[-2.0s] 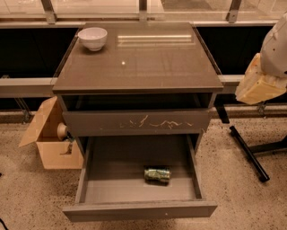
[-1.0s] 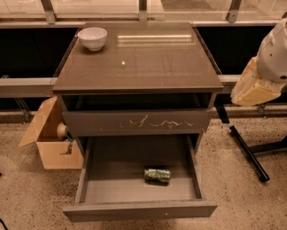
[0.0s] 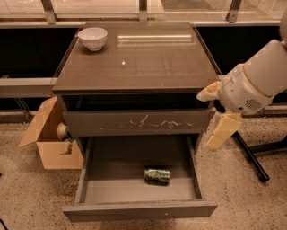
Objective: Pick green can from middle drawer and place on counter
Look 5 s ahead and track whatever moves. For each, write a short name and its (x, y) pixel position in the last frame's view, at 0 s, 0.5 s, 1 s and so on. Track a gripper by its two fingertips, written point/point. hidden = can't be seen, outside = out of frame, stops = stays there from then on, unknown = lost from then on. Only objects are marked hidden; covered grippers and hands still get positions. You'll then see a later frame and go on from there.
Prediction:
robot gripper: (197, 97)/(209, 146) (187, 101)/(196, 162) (179, 112)/(189, 171) (169, 126)/(179, 182) (162, 138)/(170, 190) (161, 146)/(167, 194) (159, 152)/(164, 196) (160, 151)/(165, 194) (160, 148)/(165, 190) (159, 149)/(164, 189) (159, 149)/(163, 188)

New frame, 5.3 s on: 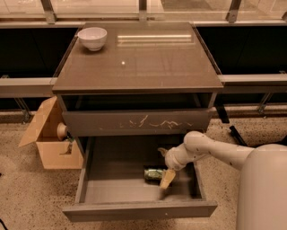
green can: (157, 174) (157, 173) (156, 172) (158, 164) (162, 159) (167, 153) (172, 133) (170, 114) (169, 102) (175, 79) (179, 60)
robot gripper: (158, 149)/(163, 187) (156, 156)/(159, 183) (154, 163)/(154, 179) (156, 155)/(158, 172) (160, 151)/(163, 169) (164, 143)/(167, 162) (167, 124)/(173, 145) (165, 103)/(172, 126) (163, 91)/(171, 114) (169, 68)/(178, 93) (174, 48)/(181, 74)

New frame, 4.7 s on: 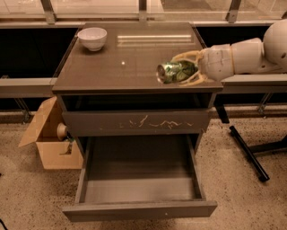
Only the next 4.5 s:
green can: (177, 71) (179, 55) (176, 47) (170, 45) (165, 42) (162, 45) (159, 50) (159, 53) (158, 56) (157, 58)
robot gripper: (172, 60)/(181, 85) (176, 42)/(181, 69) (173, 34)/(177, 61) (168, 33)/(171, 59) (162, 31)/(164, 56) (159, 34)/(161, 57) (158, 39)/(159, 60) (159, 40)/(159, 64) (159, 38)/(160, 70) (160, 37)/(161, 74)

